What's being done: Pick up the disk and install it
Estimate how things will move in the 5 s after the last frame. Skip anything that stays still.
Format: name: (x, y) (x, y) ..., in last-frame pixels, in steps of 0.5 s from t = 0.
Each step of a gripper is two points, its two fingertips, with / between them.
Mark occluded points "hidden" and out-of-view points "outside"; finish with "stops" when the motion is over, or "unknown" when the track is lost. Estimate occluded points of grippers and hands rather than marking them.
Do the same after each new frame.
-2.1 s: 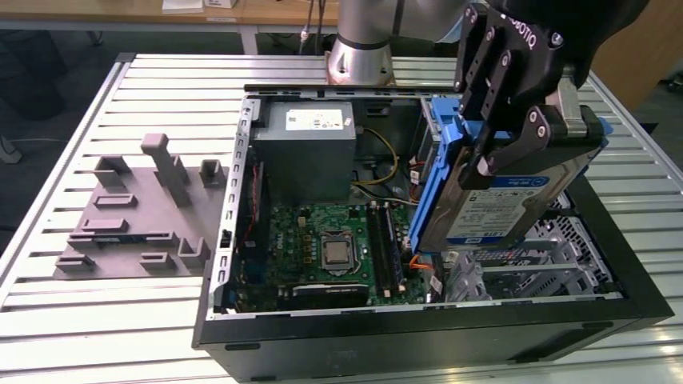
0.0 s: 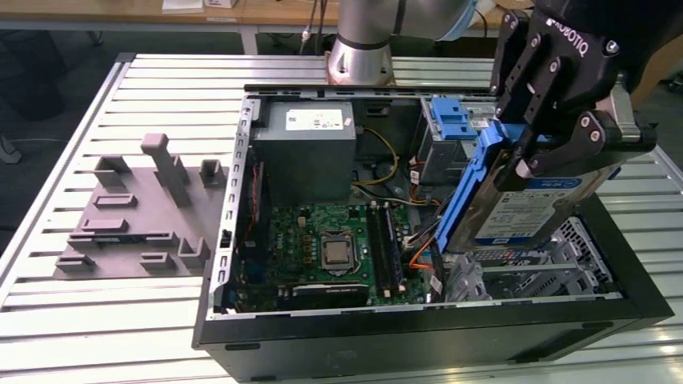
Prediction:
hard drive in blue caddy: (529, 191) (531, 191) (532, 191) (533, 191) (535, 192) (540, 194) (546, 194) (551, 194) (555, 195) stops
gripper: (497, 158)/(508, 183) (500, 158)/(512, 183) (500, 158)/(512, 183) (500, 158)/(512, 183) (500, 160)/(512, 185) (505, 161)/(518, 186) (513, 161)/(526, 186) (518, 161)/(531, 186) (521, 162)/(535, 187) stops

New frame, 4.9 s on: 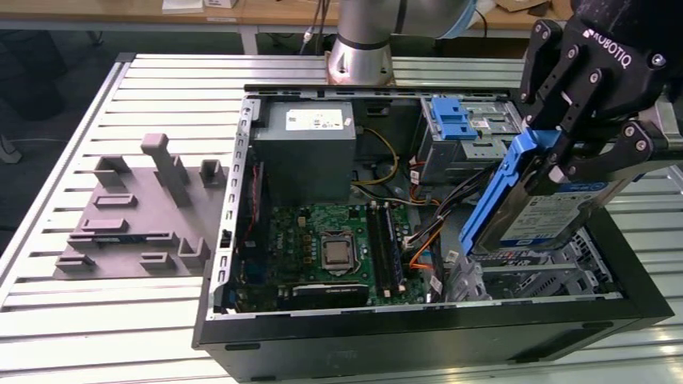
hard drive in blue caddy: (558, 195) (560, 196) (562, 197) (565, 198) (567, 199) (572, 204) (573, 206) (573, 207) (572, 210) stops
gripper: (524, 162)/(538, 187) (524, 162)/(538, 187) (528, 164)/(542, 188) (532, 165)/(547, 190) (537, 167)/(551, 191) (543, 170)/(557, 195) (543, 172)/(557, 196) (542, 174)/(557, 199) (542, 176)/(556, 201) stops

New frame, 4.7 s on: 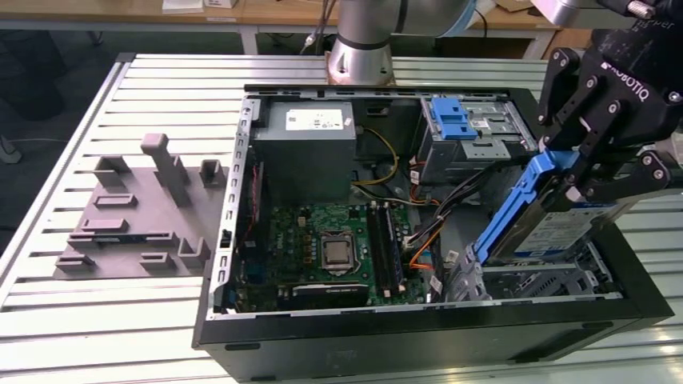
hard drive in blue caddy: (571, 212) (571, 213) (567, 218) (559, 226) (540, 247) (520, 268) (509, 281) stops
gripper: (541, 179)/(555, 203) (540, 179)/(554, 204) (540, 179)/(554, 204) (540, 179)/(555, 204) (535, 176)/(556, 213) (531, 184)/(550, 219) (531, 200)/(539, 216) (533, 209)/(534, 210) stops

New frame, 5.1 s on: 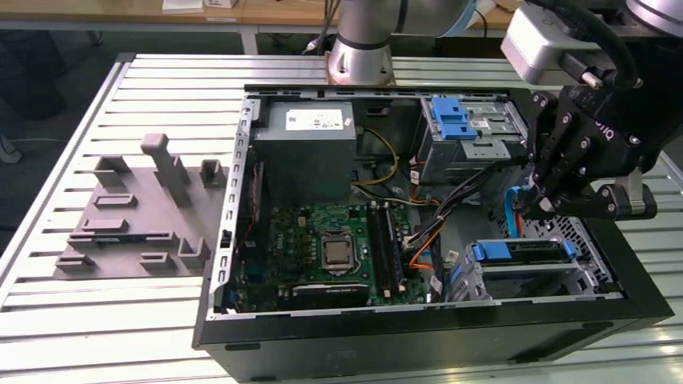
gripper: (531, 212)/(531, 213) (528, 216)/(528, 217) (527, 218)/(527, 218) (526, 218)/(526, 219) (526, 218)/(526, 219) (528, 215)/(528, 216) (538, 214)/(539, 215) (544, 215)/(544, 215) (550, 215)/(551, 216) (550, 216)/(551, 216) (552, 210)/(552, 211)

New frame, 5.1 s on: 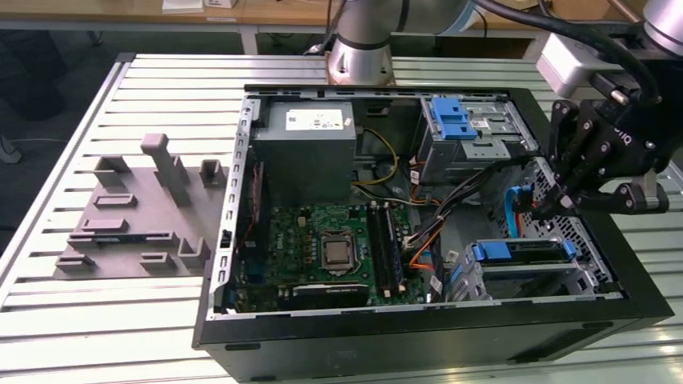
gripper: (552, 209)/(552, 209) (548, 203)/(548, 204) (542, 201)/(547, 209) (543, 202)/(549, 212) (541, 204)/(547, 214) (540, 204)/(546, 215) (538, 205)/(544, 215) (536, 204)/(542, 215) (536, 205)/(541, 214) (537, 207)/(540, 212) (539, 210)/(542, 215)

